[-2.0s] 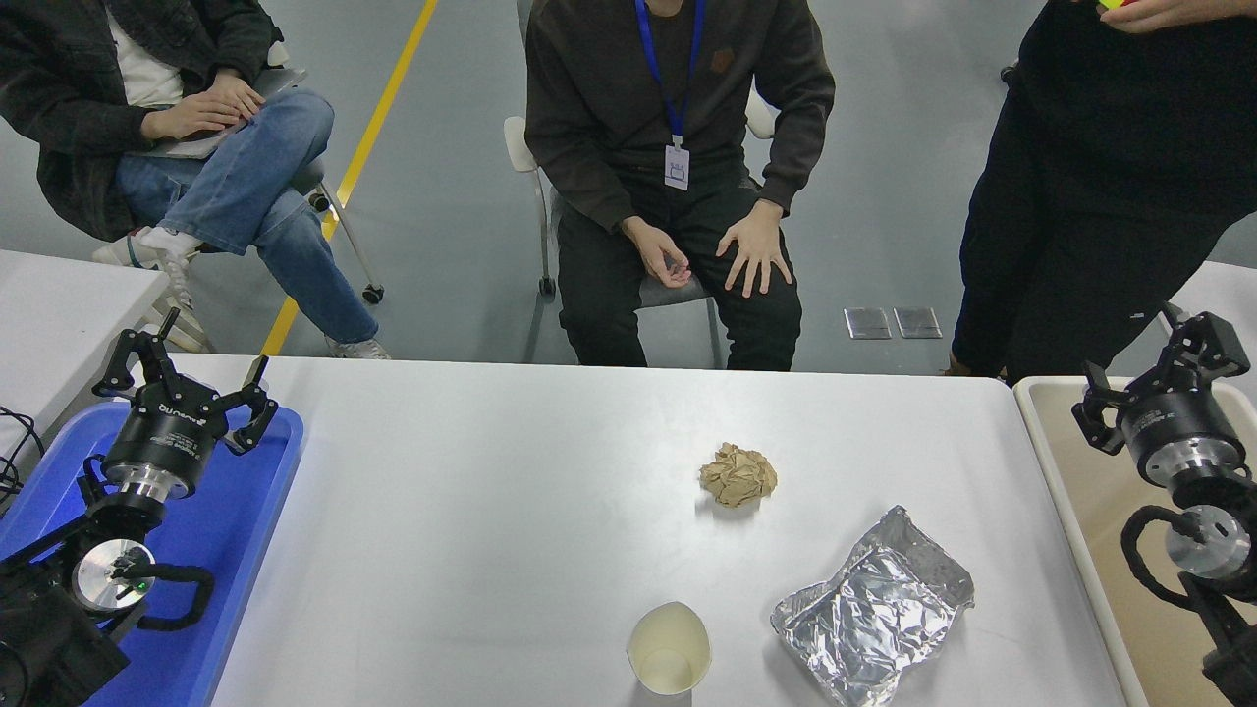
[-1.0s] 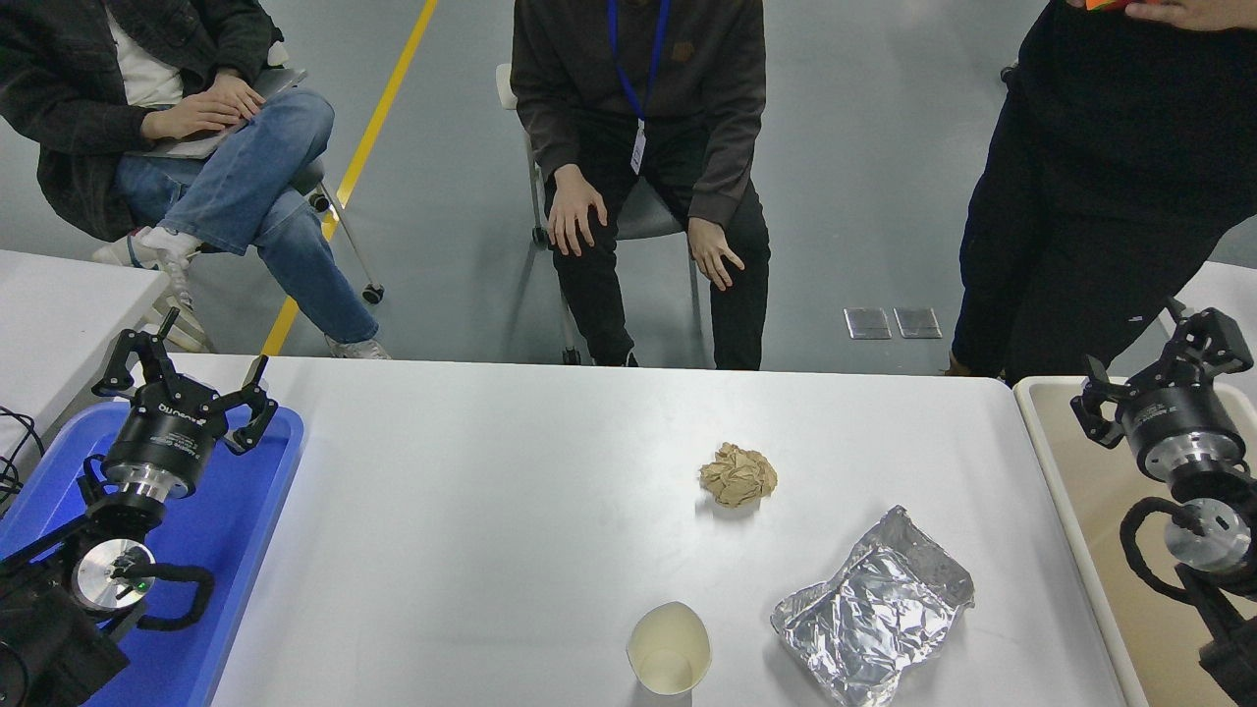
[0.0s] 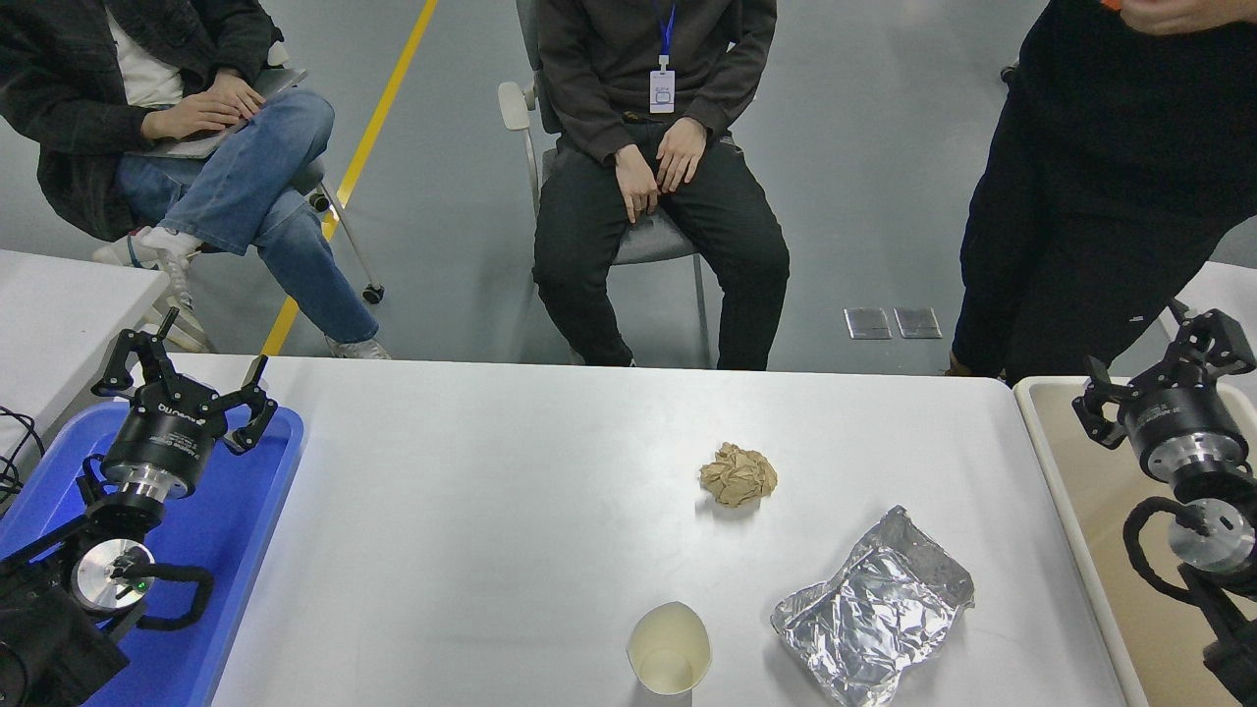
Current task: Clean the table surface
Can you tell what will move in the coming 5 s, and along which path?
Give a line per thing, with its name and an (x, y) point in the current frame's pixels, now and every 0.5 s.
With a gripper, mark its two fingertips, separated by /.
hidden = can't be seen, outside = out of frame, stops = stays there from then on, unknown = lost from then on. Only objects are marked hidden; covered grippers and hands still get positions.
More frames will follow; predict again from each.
white paper cup: (668, 656) (668, 656) (668, 656) (668, 656) (668, 656) (668, 656) (668, 656) (668, 656) (683, 654) (691, 632) (666, 557)
robot's right gripper: (1193, 298)/(1113, 351) (1136, 276)/(1091, 345) (1022, 212)/(1045, 274) (805, 308)/(861, 310) (707, 508)/(753, 452) (686, 606)/(724, 540) (664, 632)/(705, 572) (665, 649)/(700, 600) (685, 637)/(685, 637) (690, 624)/(690, 624) (659, 536)/(659, 536)

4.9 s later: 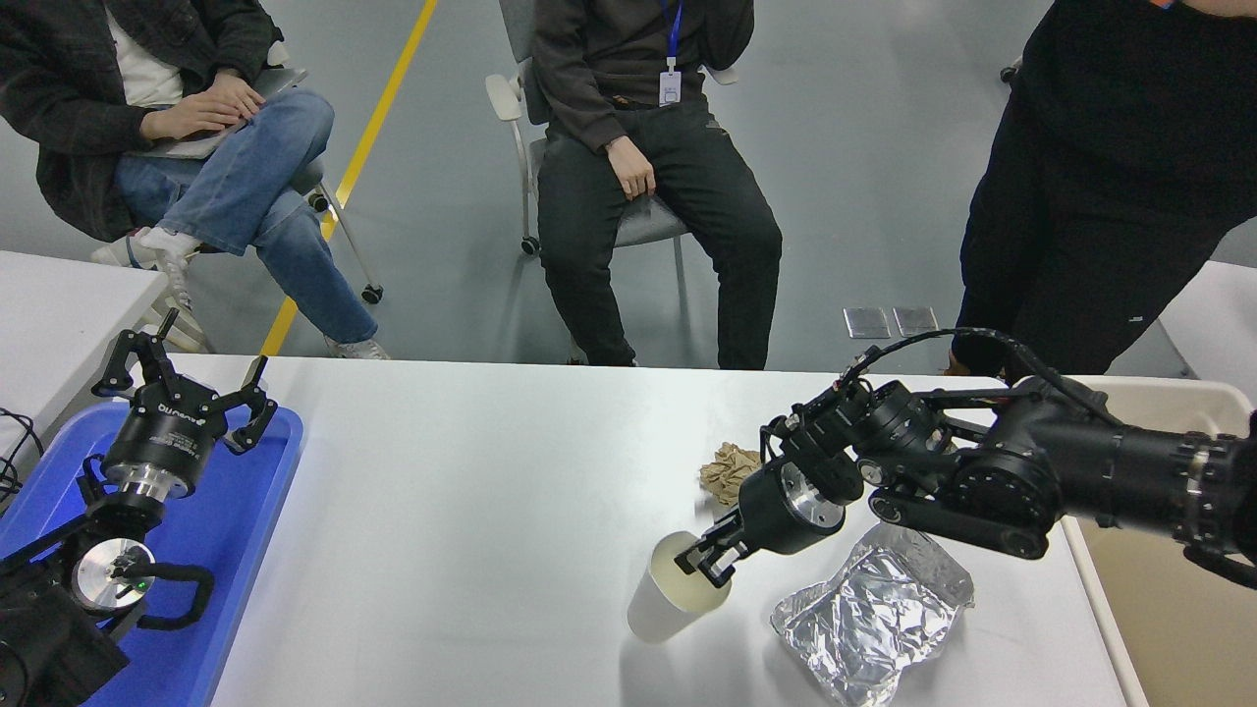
white paper cup: (680, 585) (612, 442) (681, 277) (945, 151) (1202, 204) hidden hidden (1229, 536) (1214, 558) hidden hidden
robot's right gripper: (671, 561)/(671, 561) (617, 425)/(617, 425) (692, 231)/(692, 231) (971, 151)/(971, 151) (1255, 221)/(1255, 221) outside outside outside (1232, 575)/(1232, 575) (1221, 535)/outside (1235, 463)/outside

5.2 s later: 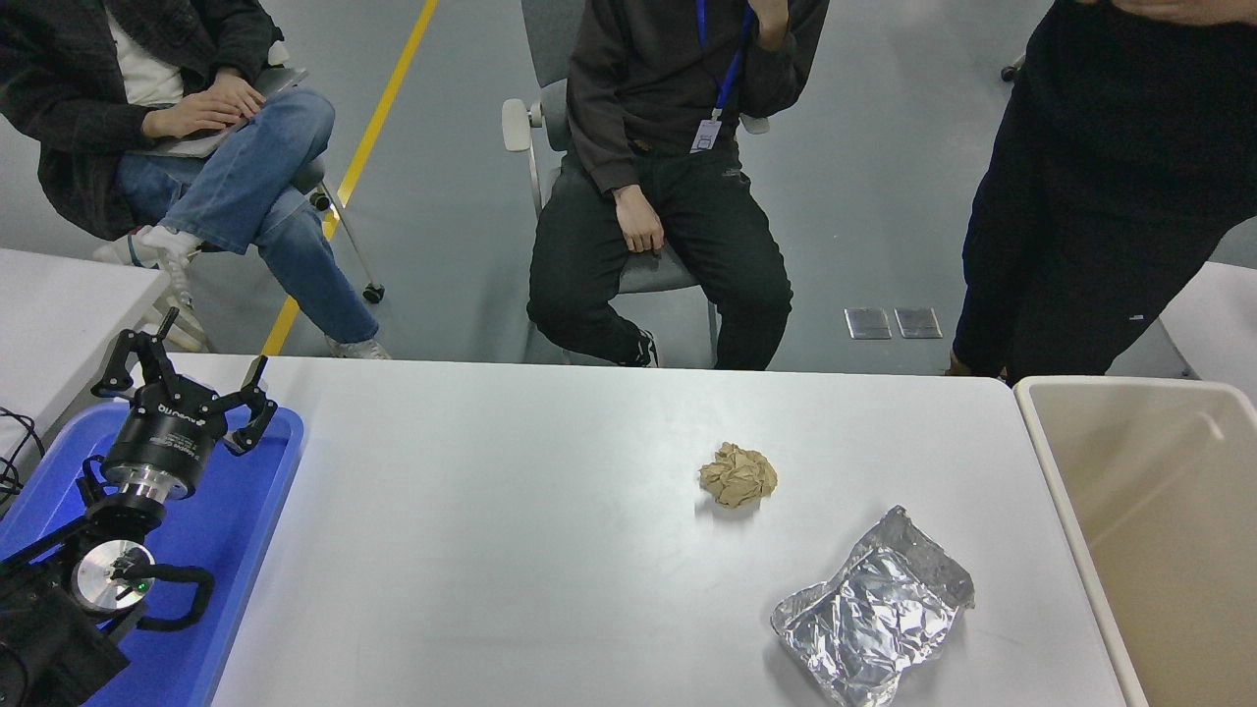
robot's right gripper: outside outside outside outside/(1244, 25) (1106, 129)/(1026, 199) (1055, 229)/(982, 287) (1063, 267)/(1002, 329) (1097, 242)/(1067, 316) (1036, 193)/(1085, 240) (940, 303)/(1006, 293) (912, 435)/(970, 408)

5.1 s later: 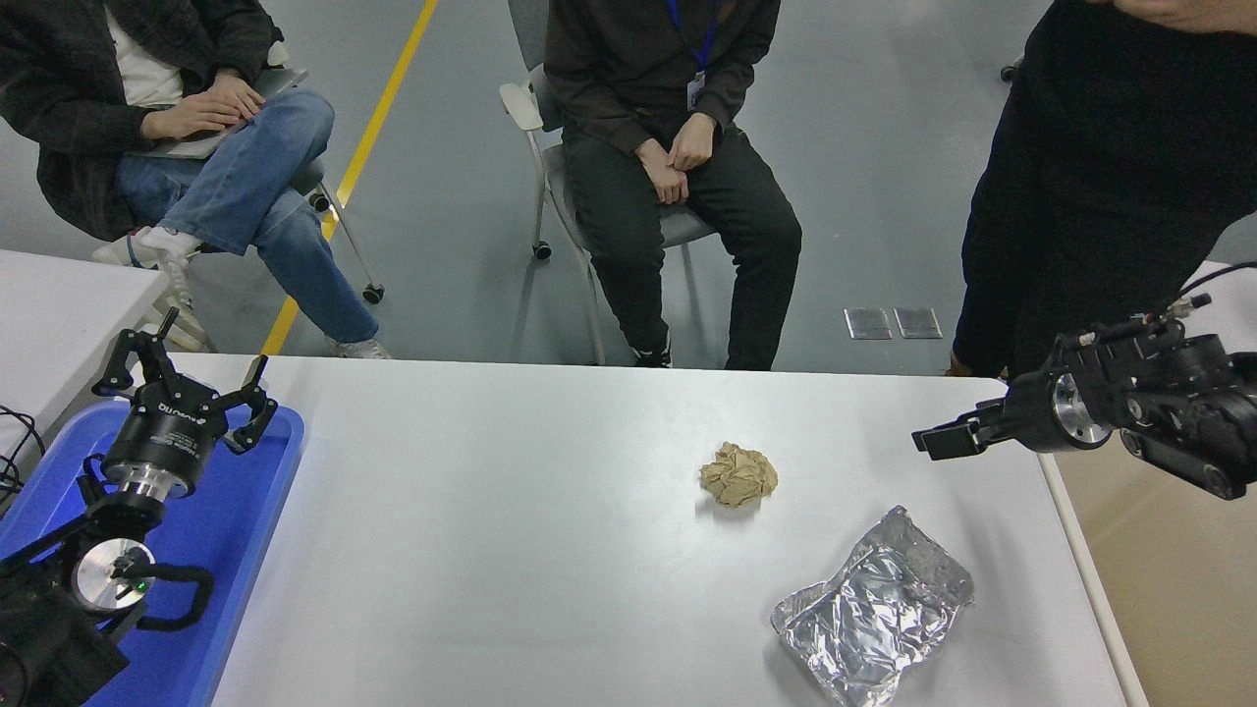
crumpled aluminum foil tray: (874, 609) (874, 609) (874, 609) (874, 609) (874, 609) (872, 591) (863, 576) (861, 560) (861, 488) (861, 346) (941, 212)
robot's right gripper: (910, 457)/(966, 428) (904, 528)/(952, 490) (910, 582)/(954, 542) (908, 591)/(945, 556) (916, 589)/(942, 564) (929, 576)/(929, 576) (919, 575)/(919, 575) (918, 558)/(918, 558) (915, 494)/(915, 494) (917, 355)/(917, 355) (967, 239)/(967, 239)

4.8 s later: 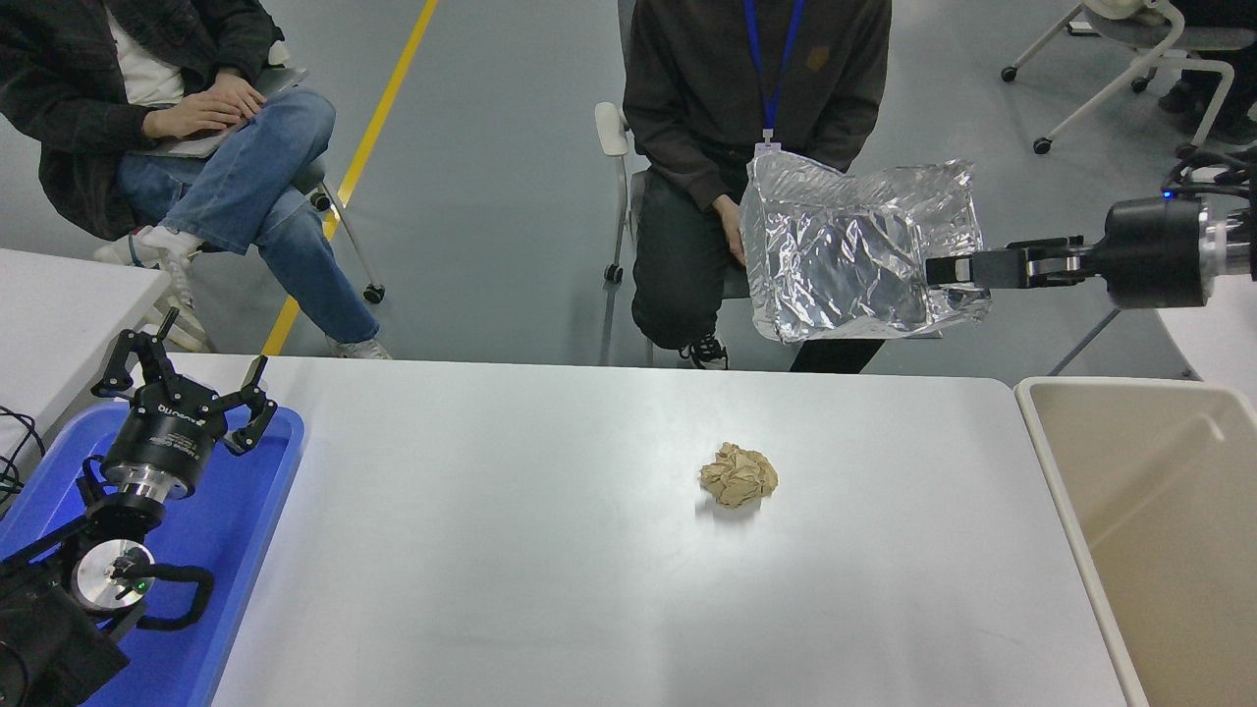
crumpled aluminum foil tray: (862, 249) (1050, 160) (1185, 205) (1228, 303) (1236, 406) (1208, 499) (1187, 542) (1180, 546) hidden hidden hidden
robot's right gripper: (920, 279)/(920, 279) (1090, 222)/(1090, 222) outside outside outside outside (1245, 627)/(1245, 627) (1228, 566)/outside outside outside outside

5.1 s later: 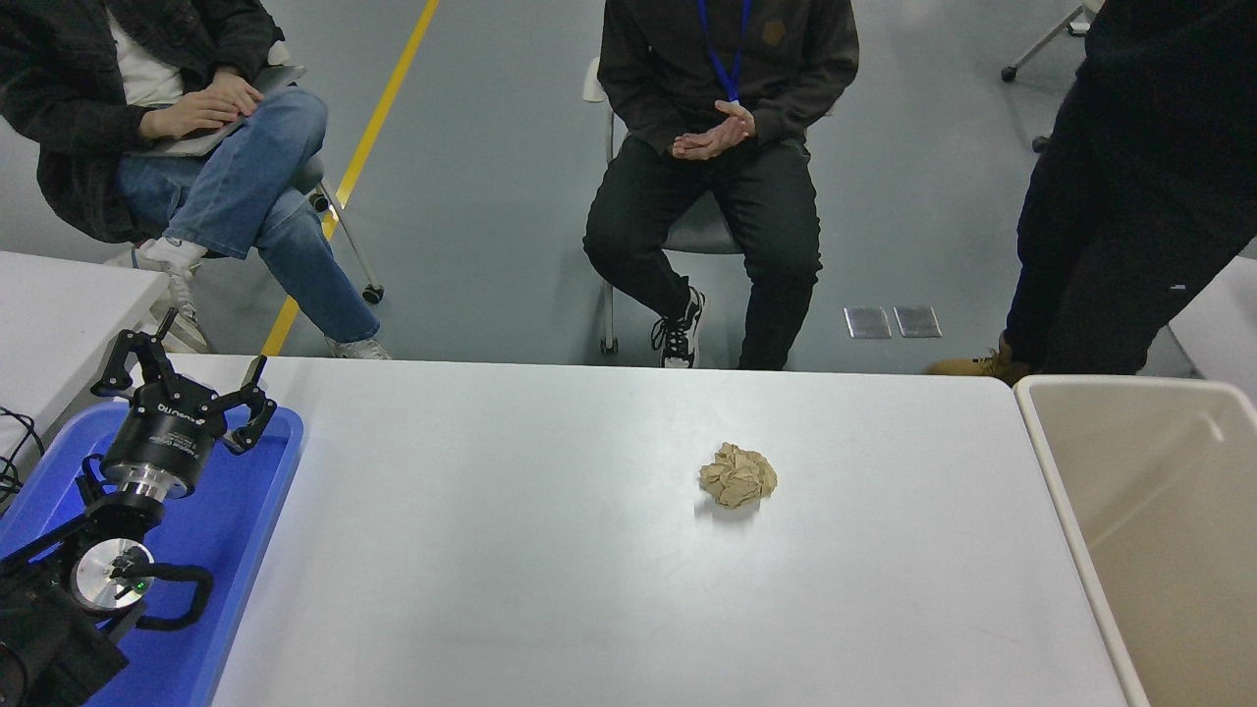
robot's right gripper: outside outside outside/(1139, 64) (1135, 124)/(1051, 191) (1096, 207)/(1019, 264) (1109, 218)/(1039, 278) (1095, 155)/(1079, 231) (862, 173)/(920, 193) (728, 373)/(787, 347) (725, 471)/(779, 435) (711, 487)/(765, 453)

